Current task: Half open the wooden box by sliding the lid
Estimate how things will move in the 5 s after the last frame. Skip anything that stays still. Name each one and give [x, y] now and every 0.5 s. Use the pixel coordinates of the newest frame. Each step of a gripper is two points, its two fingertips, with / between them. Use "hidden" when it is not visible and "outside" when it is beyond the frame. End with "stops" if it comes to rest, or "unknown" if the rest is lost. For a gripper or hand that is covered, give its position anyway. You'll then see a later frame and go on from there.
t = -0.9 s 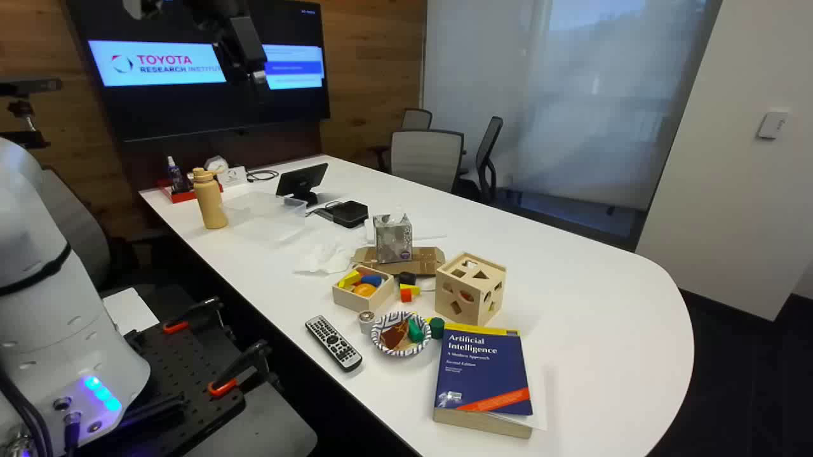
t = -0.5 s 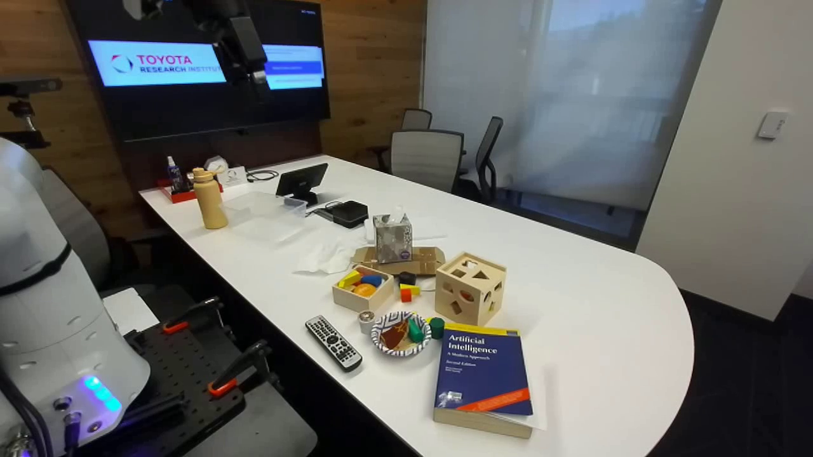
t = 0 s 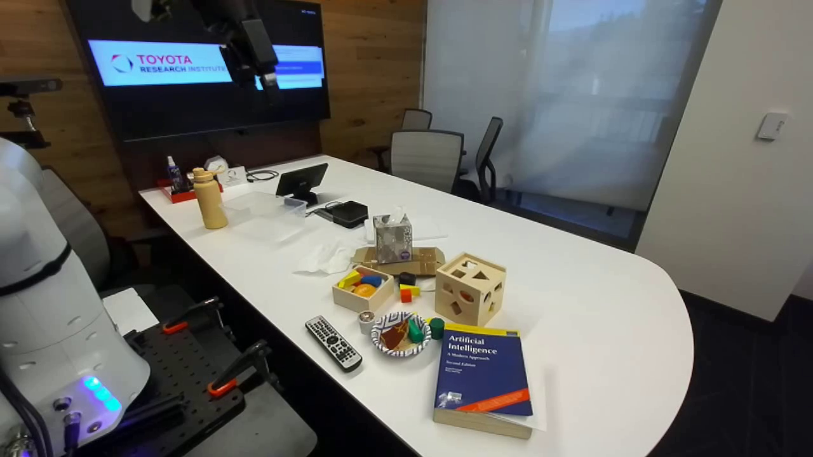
gripper: [280, 103]/[262, 109] [380, 121]/[346, 127] [439, 156]/[402, 156] [483, 203]/[447, 199] [494, 240]/[461, 234] [491, 258]/[460, 250] [485, 271]/[456, 261] [485, 273]/[456, 263] [487, 276]/[458, 265] [490, 275]/[461, 265] [496, 277]/[466, 268]

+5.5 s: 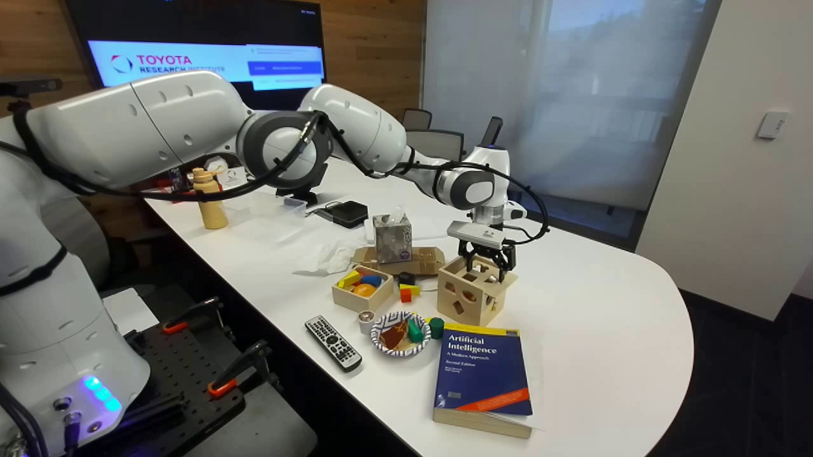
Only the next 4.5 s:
wooden lid with shape cutouts: [484, 275] [486, 277] [489, 278] [494, 281] [498, 282] [500, 282] [504, 284] stops
gripper: [501, 279]/[471, 271] [504, 281]/[474, 273] [507, 282]/[476, 274] [512, 285]/[482, 277] [517, 288]/[486, 280] [519, 290]/[489, 281] [523, 292]/[492, 283] [530, 297]/[498, 287] [531, 297]/[499, 287] [526, 266]/[495, 259]

